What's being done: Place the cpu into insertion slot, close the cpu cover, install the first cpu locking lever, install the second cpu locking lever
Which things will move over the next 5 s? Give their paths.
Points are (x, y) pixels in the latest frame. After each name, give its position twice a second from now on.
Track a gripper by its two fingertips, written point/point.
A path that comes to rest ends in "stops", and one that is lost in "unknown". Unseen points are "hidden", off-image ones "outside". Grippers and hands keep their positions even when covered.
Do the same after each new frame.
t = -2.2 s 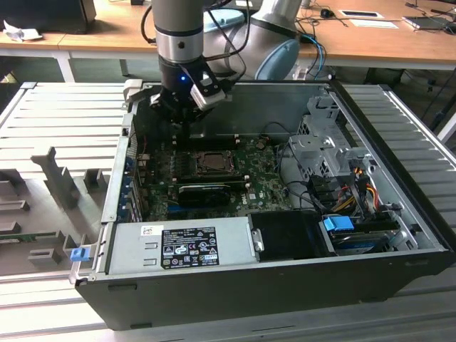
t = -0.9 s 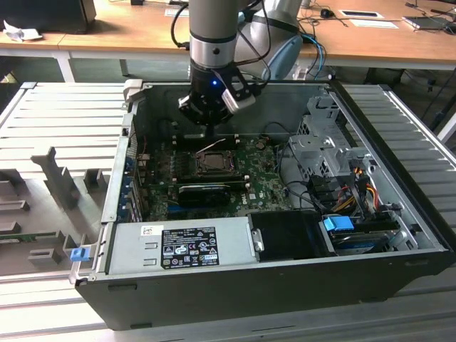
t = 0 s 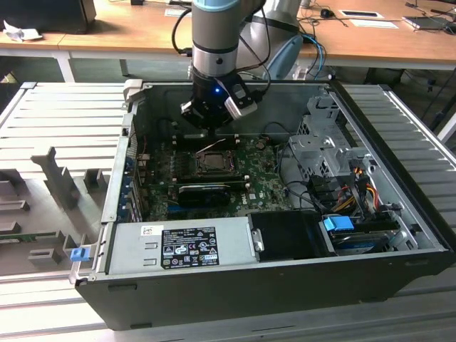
gripper: (216, 145)/(216, 146) (220, 147)/(219, 147) (223, 150)/(223, 150) (225, 152)/(225, 152) (225, 153)/(225, 153) (225, 154)/(225, 154) (225, 155)/(225, 155) (225, 156)/(225, 156) (225, 156)/(225, 156) (225, 155)/(225, 155) (226, 150)/(225, 150)

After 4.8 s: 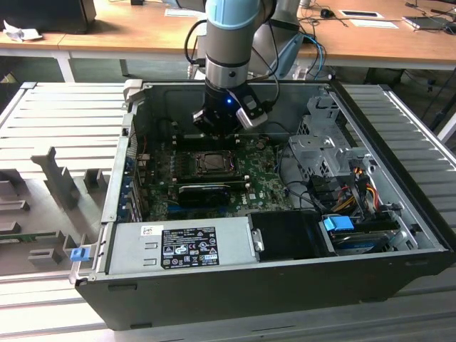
gripper: (226, 151)/(225, 151) (226, 152)/(226, 152) (226, 153)/(226, 153) (226, 154)/(226, 154) (227, 151)/(227, 151) (228, 145)/(227, 145) (229, 151)/(228, 151) (230, 158)/(229, 158) (231, 163)/(230, 163) (231, 168)/(231, 168) (230, 170)/(230, 170)

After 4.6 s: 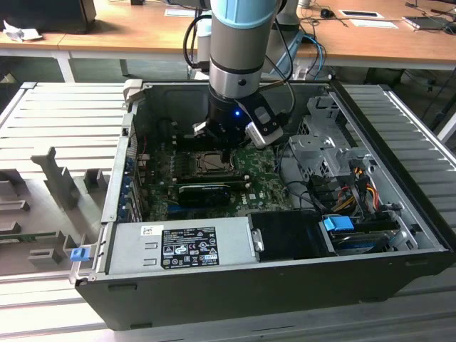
gripper: (232, 169)/(231, 169) (230, 170)/(229, 170) (223, 171)/(222, 171) (216, 172)/(215, 172) (213, 175)/(213, 175) (211, 175)/(211, 175) (208, 176)/(207, 176) (207, 179)/(207, 179) (203, 181)/(203, 181) (201, 182)/(201, 182) (200, 181)/(199, 181)

